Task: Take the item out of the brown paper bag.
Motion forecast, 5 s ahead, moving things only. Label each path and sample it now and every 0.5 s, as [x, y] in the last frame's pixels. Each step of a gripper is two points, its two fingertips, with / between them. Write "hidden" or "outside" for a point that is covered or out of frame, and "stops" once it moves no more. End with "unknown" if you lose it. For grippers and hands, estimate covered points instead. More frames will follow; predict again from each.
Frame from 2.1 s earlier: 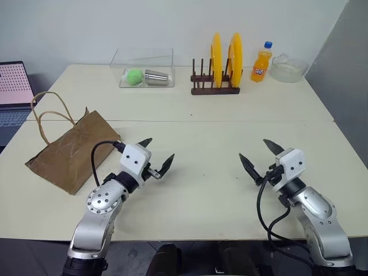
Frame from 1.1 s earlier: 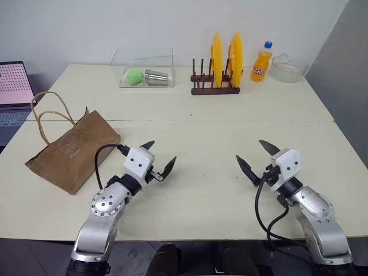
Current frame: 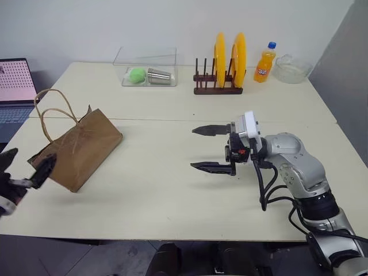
brown paper bag: [73, 150] [73, 150] [71, 149] [73, 150] [91, 144] [131, 125] [182, 118] [198, 123] [200, 121] [197, 122] [196, 123]
left gripper: [18, 149]/[56, 154] [37, 139]/[63, 148] [65, 139]/[76, 147] [71, 141]/[74, 144] [89, 129]/[89, 132] [133, 104]/[133, 106] [185, 97]/[186, 100] [203, 105]/[204, 107] [205, 101]/[205, 106] [201, 96]/[202, 113] [171, 115]/[176, 134]
right gripper: [192, 131]/[190, 164] [187, 136]/[187, 172] [187, 142]/[189, 181] [188, 143]/[190, 182] [195, 141]/[194, 178] [213, 138]/[204, 170] [241, 139]/[223, 162] [253, 145]/[231, 163] [246, 151]/[225, 170] [240, 152]/[220, 172] [240, 131]/[226, 146]

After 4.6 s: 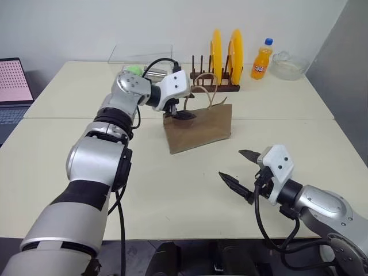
brown paper bag: [197, 122] [196, 123] [195, 126] [195, 129] [200, 139] [209, 155] [213, 160] stops
left gripper: [195, 97]/[196, 116] [165, 119]/[171, 138] [154, 137]/[164, 155] [154, 152]/[169, 168] [154, 165]/[172, 182] [162, 173]/[174, 196] [173, 159]/[181, 189] [191, 158]/[192, 191] [216, 175]/[204, 207] [226, 180]/[211, 208] [227, 177]/[213, 205]
right gripper: [239, 151]/[219, 172] [241, 126]/[228, 139] [235, 116]/[228, 124] [224, 116]/[221, 121] [218, 128]/[217, 130] [219, 136]/[218, 139] [226, 140]/[225, 142] [243, 157]/[239, 164] [265, 179]/[255, 196] [270, 186]/[259, 202] [272, 187]/[259, 204]

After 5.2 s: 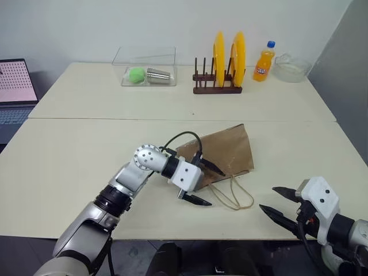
brown paper bag: [213, 160] [213, 160] [216, 162] [218, 164] [219, 160] [216, 149] [215, 144] [213, 140] stops
left gripper: [225, 175]/[212, 205] [239, 168]/[223, 195] [238, 176]/[222, 200] [235, 190]/[230, 197] [233, 183]/[231, 185] [229, 160]/[228, 162] [227, 151]/[226, 153] [221, 136]/[221, 138] [218, 112]/[217, 115] [220, 107]/[220, 109] [220, 110]/[220, 112]
right gripper: [272, 188]/[259, 205] [269, 185]/[256, 201] [268, 183]/[255, 199] [264, 181]/[252, 199] [262, 179]/[250, 197] [249, 186]/[243, 210] [227, 175]/[225, 193] [218, 186]/[218, 188] [215, 196]/[216, 199] [214, 185]/[212, 195] [230, 163]/[225, 181]

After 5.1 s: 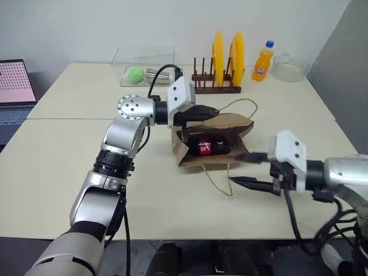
brown paper bag: [212, 140] [212, 139] [213, 142] [212, 142] [212, 138] [213, 133] [215, 133] [213, 131] [212, 130] [210, 125] [208, 118]
cola bottle with red cap: [207, 147] [207, 146] [207, 148] [206, 148] [206, 144] [219, 125] [272, 76] [270, 106] [268, 136] [267, 155] [267, 155]
left gripper: [219, 111]/[219, 113] [220, 109]/[220, 112] [220, 108]/[220, 110] [220, 108]/[220, 110] [217, 106]/[217, 108] [209, 102]/[209, 104] [206, 103]/[206, 105] [207, 101]/[207, 104] [207, 99]/[208, 102] [197, 87]/[205, 97] [164, 62]/[182, 87]
right gripper: [235, 158]/[229, 178] [207, 135]/[204, 155] [202, 138]/[200, 158] [201, 140]/[200, 157] [204, 135]/[204, 154] [223, 112]/[219, 139] [277, 65]/[264, 95] [279, 86]/[269, 117] [282, 106]/[273, 140] [275, 117]/[265, 151] [257, 114]/[232, 136]

